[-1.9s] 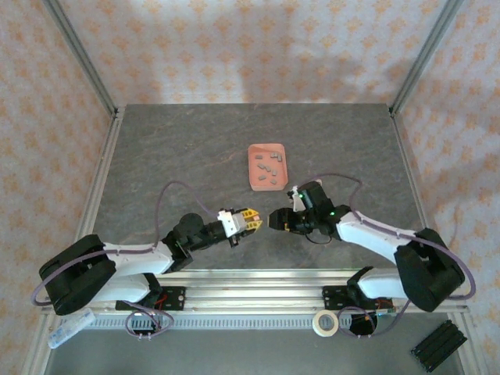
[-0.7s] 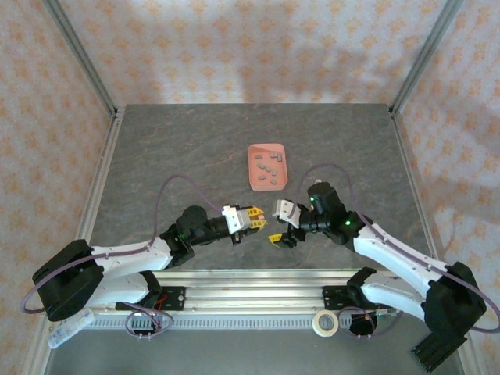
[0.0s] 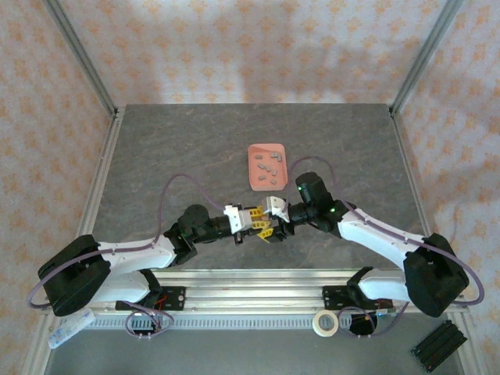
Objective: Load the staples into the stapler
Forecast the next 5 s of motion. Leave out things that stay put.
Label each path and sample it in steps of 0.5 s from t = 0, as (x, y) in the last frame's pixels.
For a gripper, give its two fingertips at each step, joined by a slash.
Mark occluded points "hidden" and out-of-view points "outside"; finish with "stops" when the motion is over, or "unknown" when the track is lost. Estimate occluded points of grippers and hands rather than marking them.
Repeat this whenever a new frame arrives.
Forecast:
pink stapler cover: (265, 217) (264, 217) (295, 208) (328, 198) stops
robot's left gripper: (268, 216)/(270, 220) (267, 209)/(270, 221) (236, 186)/(257, 209) (228, 189)/(250, 209) (227, 192)/(250, 211) (229, 191)/(252, 210) (231, 187)/(254, 206) (241, 177)/(264, 196) (255, 169)/(275, 184) (262, 178)/(277, 194) (263, 184)/(277, 199)
robot's right gripper: (259, 234)/(257, 216) (258, 229)/(258, 222) (282, 209)/(287, 207) (325, 198)/(331, 200) (328, 200)/(334, 202) (328, 200)/(335, 202) (326, 189)/(340, 194) (321, 188)/(333, 194) (318, 186)/(330, 191) (318, 191)/(330, 196) (317, 195)/(329, 200)

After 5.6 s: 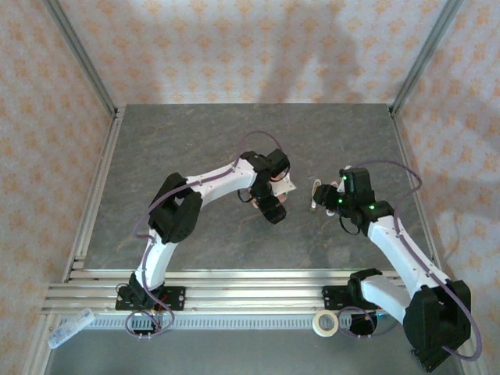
pink plastic tray: (266, 182) (264, 200) stops
robot's left gripper: (265, 203)/(277, 219) (263, 225)/(275, 242) (245, 203)/(265, 219) (211, 195)/(237, 198) (204, 194)/(230, 192) stops
robot's right gripper: (318, 194)/(330, 199) (319, 192)/(330, 197) (305, 188)/(317, 192) (278, 189)/(289, 189) (264, 193)/(272, 190) (259, 205)/(266, 201) (261, 202)/(267, 198) (260, 200)/(266, 198) (261, 202)/(266, 199) (263, 202)/(266, 200) (267, 195)/(270, 194)

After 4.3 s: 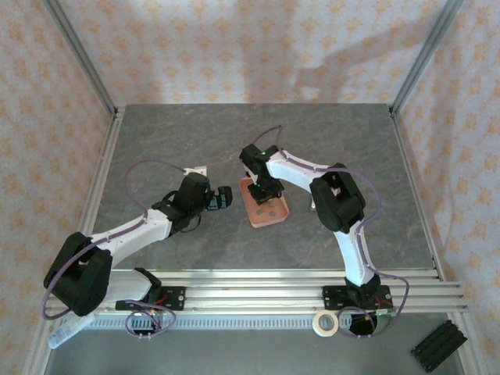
robot's left gripper: (201, 193)/(226, 191) (201, 193)/(226, 191) (208, 190)/(233, 189) (232, 198)/(255, 204) (234, 194)/(257, 200) stops
robot's right gripper: (263, 202)/(267, 200) (264, 200)/(267, 199) (283, 194)/(286, 194) (310, 233)/(313, 233) (311, 240)/(314, 240) (310, 242)/(314, 243) (307, 232)/(314, 233) (308, 238)/(314, 239) (309, 239)/(315, 240) stops

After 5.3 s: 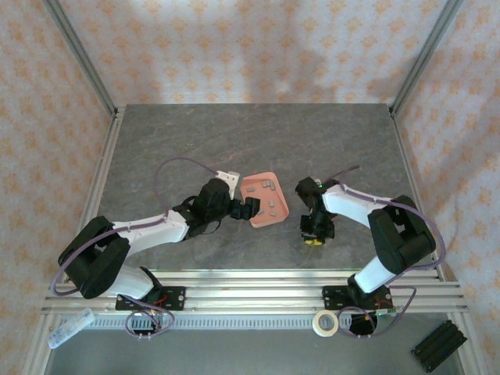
gray staple strip: (312, 243) (312, 243) (312, 243) (312, 243) (312, 243) (312, 243) (313, 244) (311, 237) (312, 224) hidden hidden
robot's left gripper: (234, 194)/(257, 200) (234, 194)/(257, 201) (234, 194)/(257, 201) (233, 193)/(257, 200) (233, 192)/(256, 199) (233, 192)/(256, 199) (233, 192)/(256, 199) (230, 189)/(254, 196) (231, 186)/(255, 192) (233, 181)/(257, 188) (232, 179)/(257, 186)
robot's right gripper: (311, 242)/(315, 243) (310, 241)/(315, 242) (310, 240)/(316, 241) (310, 239)/(315, 239) (309, 239)/(315, 240) (309, 239)/(316, 240) (312, 239)/(316, 240) (312, 232)/(315, 232) (314, 219)/(317, 220) (318, 203)/(320, 203) (315, 199)/(318, 200)

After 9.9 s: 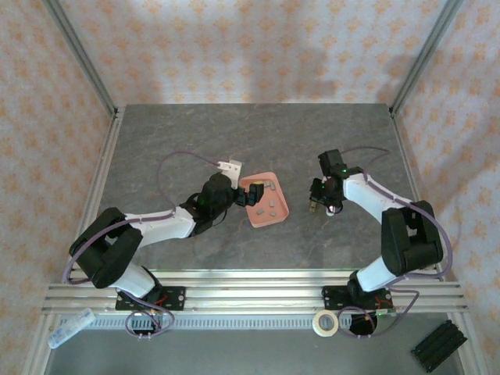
robot's left gripper: (235, 175)/(260, 182) (235, 175)/(260, 182) (235, 175)/(260, 183) (234, 179)/(258, 186) (234, 181)/(258, 188) (245, 170)/(269, 179) (277, 170)/(298, 180) (313, 171)/(329, 181) (319, 187)/(331, 196) (317, 185)/(330, 196) (324, 177)/(335, 188)
robot's right gripper: (315, 198)/(319, 200) (314, 203)/(317, 204) (314, 203)/(317, 204) (314, 203)/(317, 204) (314, 203)/(317, 204) (313, 195)/(319, 198) (334, 190)/(342, 195) (345, 196)/(351, 202) stops

